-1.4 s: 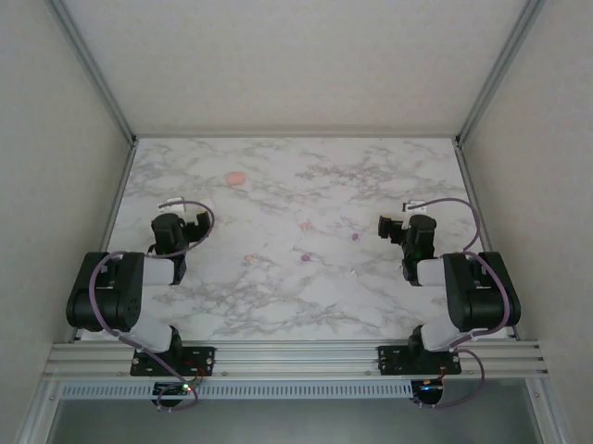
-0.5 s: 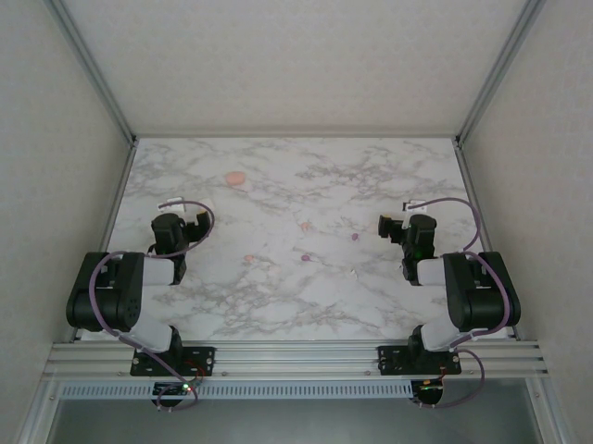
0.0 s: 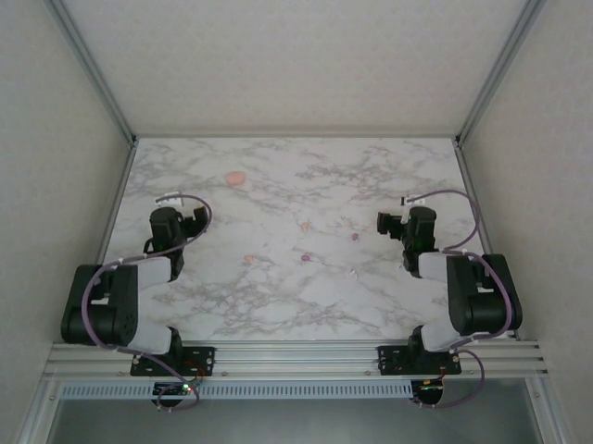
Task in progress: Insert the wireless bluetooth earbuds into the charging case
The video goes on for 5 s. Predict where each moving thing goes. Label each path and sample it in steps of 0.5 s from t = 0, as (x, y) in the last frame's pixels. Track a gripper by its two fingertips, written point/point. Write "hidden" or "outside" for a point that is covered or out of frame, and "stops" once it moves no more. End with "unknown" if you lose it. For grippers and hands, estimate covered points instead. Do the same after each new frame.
white charging case: (206, 205) (206, 205) (206, 205) (206, 205) hidden hidden hidden hidden (294, 201) (299, 204) (300, 205)
robot's left gripper: (168, 215)/(197, 210) (181, 186)/(200, 181) (196, 209)/(214, 204) (198, 210)/(213, 206) (227, 210)/(239, 211) (274, 229)/(283, 236) (271, 230)/(282, 241) (270, 233)/(278, 241) (286, 199)/(292, 210) (294, 202)/(298, 215) (295, 203)/(299, 215)
robot's right gripper: (383, 215)/(413, 216) (373, 193)/(399, 197) (369, 203)/(394, 211) (367, 207)/(392, 217) (366, 208)/(391, 219) (364, 207)/(388, 219) (364, 207)/(388, 219) (362, 207)/(384, 220) (344, 194)/(354, 205) (315, 192)/(322, 198) (297, 206)/(304, 211)

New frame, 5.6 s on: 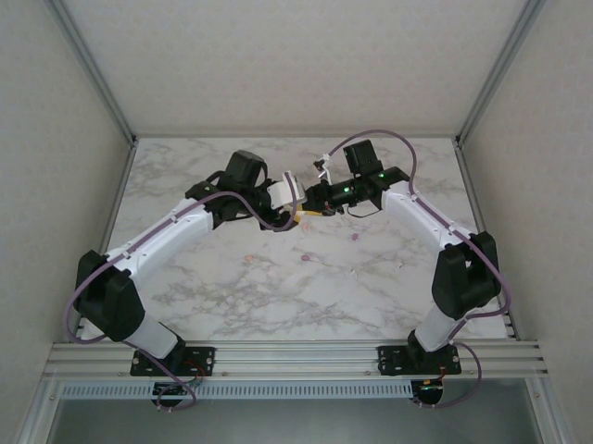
white charging case: (299, 207) (308, 193) (309, 176) (310, 162) (311, 150) (312, 149) (312, 155) (313, 170) (313, 171) (315, 174) (310, 178)
robot's left gripper: (293, 201)/(298, 220) (266, 181)/(275, 201) (282, 161)/(289, 170) (302, 153)/(307, 161) (310, 154)/(312, 159) (312, 154)/(314, 158) (311, 159)/(313, 163) (311, 171)/(313, 176) (313, 172)/(315, 177) (313, 179)/(315, 185) (307, 185)/(310, 190)
robot's right gripper: (295, 210)/(298, 212) (311, 198)/(312, 197) (312, 187)/(312, 183) (315, 166)/(315, 163) (316, 162)/(315, 160) (316, 160)/(315, 158) (317, 162)/(318, 158) (319, 162)/(326, 156) (319, 178)/(326, 170) (317, 166)/(326, 161) (358, 148)/(382, 146)

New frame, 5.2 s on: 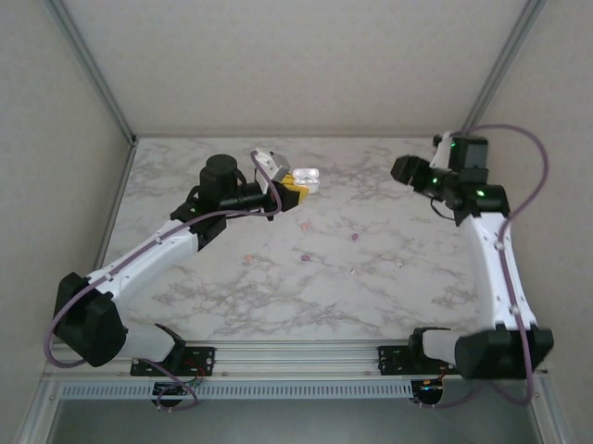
white earbud: (400, 265) (400, 265) (400, 265) (394, 261) (382, 257) stops
robot's right gripper: (392, 170)/(410, 179) (394, 257)/(407, 265) (392, 263)/(404, 269) (384, 260)/(393, 265) (372, 254)/(383, 259) (377, 254)/(388, 257) (375, 256)/(385, 258) stops

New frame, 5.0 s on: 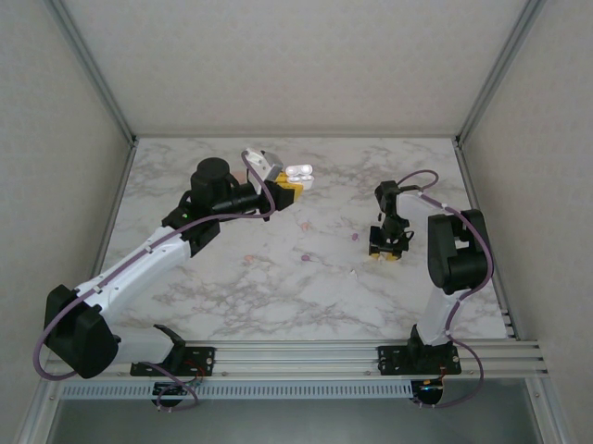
white charging case: (300, 177) (300, 177) (300, 177) (301, 177) (316, 177) (323, 173) (323, 174) hidden hidden hidden hidden
white earbud: (381, 259) (380, 259) (379, 260) hidden hidden (331, 169) hidden hidden hidden hidden hidden
robot's left gripper: (296, 181)/(300, 186) (296, 182)/(300, 187) (296, 182)/(300, 187) (297, 182)/(300, 187) (313, 182)/(317, 187) (325, 177)/(329, 182) stops
robot's right gripper: (374, 258)/(385, 260) (374, 257)/(384, 260) (374, 259)/(383, 261) (376, 250)/(382, 252) (364, 171)/(371, 174) (336, 160)/(342, 161) (319, 167)/(325, 168) (318, 167)/(325, 167) (317, 171)/(324, 169) stops

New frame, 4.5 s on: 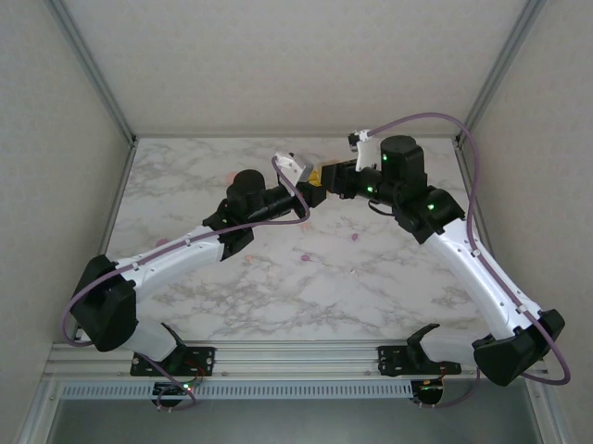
white charging case: hidden hidden hidden hidden hidden (323, 179) (312, 179) (301, 178) (295, 175) (289, 173) (289, 172)
robot's left gripper: (326, 175)/(330, 180) (326, 175)/(331, 180) (326, 176)/(331, 180) (326, 176)/(330, 181) (326, 177)/(330, 182) (325, 179)/(329, 184) (323, 186)/(327, 191) (285, 178)/(290, 182) stops
robot's right gripper: (317, 174)/(324, 172) (316, 175)/(326, 172) (317, 174)/(324, 172) (315, 176)/(323, 174) (319, 177)/(322, 176) (320, 180)/(323, 179) (326, 183)/(329, 183) (381, 221)/(384, 222) (380, 274)/(382, 275) (374, 275)/(378, 275) (370, 269)/(379, 271)

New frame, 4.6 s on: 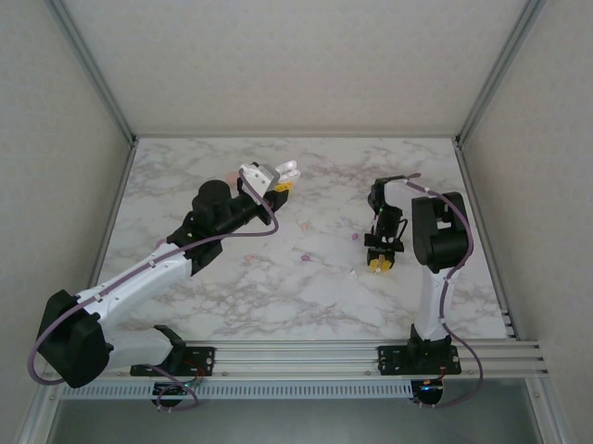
white charging case: (288, 172) (289, 172) (289, 171) (292, 171) (302, 172) (320, 172) stops
white earbud: (378, 269) (377, 270) (375, 270) (374, 271) hidden (341, 170) hidden hidden hidden hidden (325, 167)
robot's left gripper: (283, 178)/(288, 182) (283, 178)/(288, 182) (284, 177)/(289, 181) (286, 176)/(291, 180) (298, 177)/(303, 181) (319, 177)/(323, 181) (323, 172)/(327, 177) stops
robot's right gripper: (373, 272)/(379, 273) (369, 269)/(380, 271) (366, 269)/(376, 271) (368, 270)/(374, 271) (362, 197)/(368, 199) (336, 161)/(340, 164) (323, 164)/(328, 167) (316, 166)/(321, 168) (315, 167)/(323, 170) (316, 167)/(326, 170) (338, 161)/(357, 165)

